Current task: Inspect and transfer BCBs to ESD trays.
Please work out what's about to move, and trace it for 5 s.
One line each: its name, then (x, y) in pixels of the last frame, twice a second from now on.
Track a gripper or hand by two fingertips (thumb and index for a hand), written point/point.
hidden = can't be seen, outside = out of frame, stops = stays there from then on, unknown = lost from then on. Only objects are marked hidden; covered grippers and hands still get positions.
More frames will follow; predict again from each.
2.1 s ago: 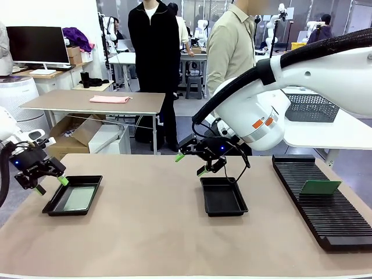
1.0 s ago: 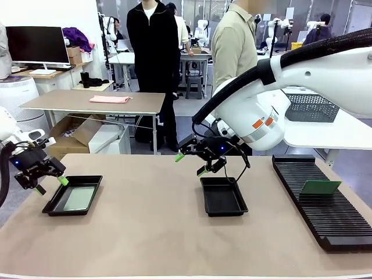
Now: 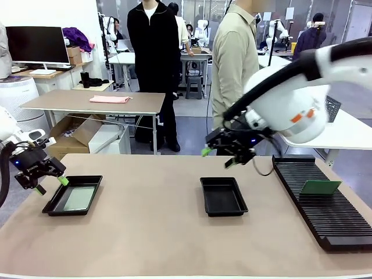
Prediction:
human hand: outside outside (255, 137)/(252, 139) (257, 134)/(255, 136) (259, 132)/(256, 135) (258, 132)/(255, 134) (257, 132)/(254, 136) (255, 132)/(253, 140) stops
robot's right gripper: (225, 166)/(204, 154) (277, 153)/(254, 145) (314, 142)/(294, 144) (334, 135)/(324, 147) (350, 131)/(354, 148) (360, 131)/outside (362, 131)/outside (362, 130)/outside (358, 137)/outside (349, 149)/(366, 169) (339, 155)/(353, 176)

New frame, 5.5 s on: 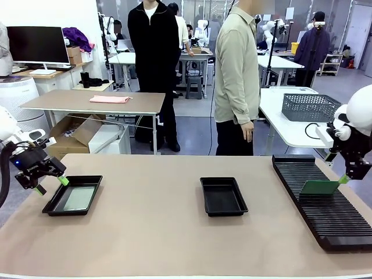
human hand: (253, 134)/(251, 141) (253, 132)/(250, 138) (254, 132)/(251, 136) (253, 134)/(251, 137) (251, 138)/(248, 141) (252, 139)/(249, 143) stops
robot's right gripper: (328, 161)/(341, 181) (322, 168)/(334, 188) (321, 174)/(332, 194) (319, 176)/(329, 196) (318, 176)/(329, 196) (319, 178)/(328, 195) (319, 180)/(326, 194) (320, 182)/(325, 192) (322, 184)/(325, 191) (322, 185)/(324, 188) (323, 185)/(323, 186)

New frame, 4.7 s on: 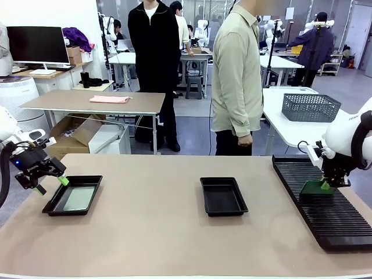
green circuit board: (320, 188) (320, 188) (320, 188) (327, 183) (339, 173) (357, 157) (367, 144) (370, 133) (371, 131) (371, 131) (352, 132)
human hand: (252, 141)/(249, 145) (251, 141)/(249, 145) (251, 140)/(248, 144) (251, 137)/(248, 140) (252, 133)/(249, 137) stops
robot's right gripper: (322, 185)/(323, 187) (323, 185)/(323, 186) (323, 185)/(323, 185) (328, 181)/(328, 181) (341, 169)/(341, 170) (362, 153)/(362, 153) outside outside outside outside (359, 129)/(359, 129)

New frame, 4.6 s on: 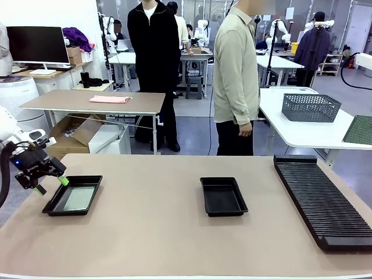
green circuit board: (371, 131) (347, 133) (318, 138) (288, 145) (272, 153) (253, 166) (238, 175) (226, 184) (220, 189) (219, 193) (219, 194)
robot's right gripper: outside (353, 129)/(353, 129) (322, 133)/(322, 133) (292, 141)/(292, 141) (275, 150)/(275, 150) (258, 162)/(258, 161) (241, 173)/(240, 173) (229, 181)/(228, 181) (225, 186)/(224, 186) (222, 191)/(222, 191) (222, 193)/(222, 193)

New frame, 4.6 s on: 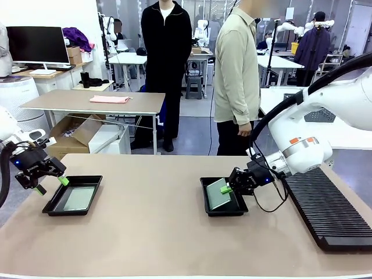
green circuit board: (219, 194) (219, 194) (219, 195) (219, 195) (220, 196) (221, 197) (222, 198) (221, 201) stops
human hand: (251, 131)/(248, 135) (251, 132)/(248, 136) (250, 133)/(247, 137) (250, 134)/(247, 138) (249, 136)/(246, 140) (249, 138)/(246, 142) (252, 138)/(249, 142) (256, 137)/(253, 141) outside outside outside
robot's right gripper: (222, 192)/(222, 191) (222, 194)/(222, 193) (222, 194)/(222, 193) (224, 193)/(222, 191) (226, 195)/(223, 191) (228, 194)/(222, 189) (232, 194)/(224, 188) (235, 192)/(222, 184) (243, 190)/(224, 181) (251, 187)/(228, 179) (252, 185)/(230, 178)

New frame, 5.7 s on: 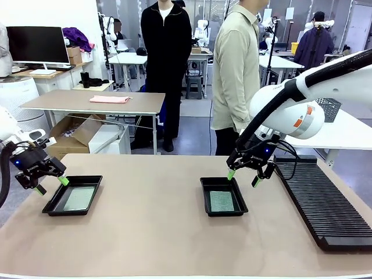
robot's left gripper: (65, 185)/(45, 193) (65, 185)/(45, 193) (65, 185)/(45, 193) (72, 179)/(54, 188) (83, 164)/(64, 174) (112, 158)/(91, 168) (143, 163)/(120, 172) (160, 163)/(138, 171) (177, 168)/(154, 174) (189, 170)/(166, 174) (201, 183)/(178, 185)
robot's right gripper: (252, 185)/(230, 178) (252, 185)/(230, 178) (252, 185)/(230, 178) (253, 185)/(230, 178) (263, 182)/(242, 170) (283, 188)/(264, 173) (300, 190)/(285, 173) (311, 195)/(299, 177) stops

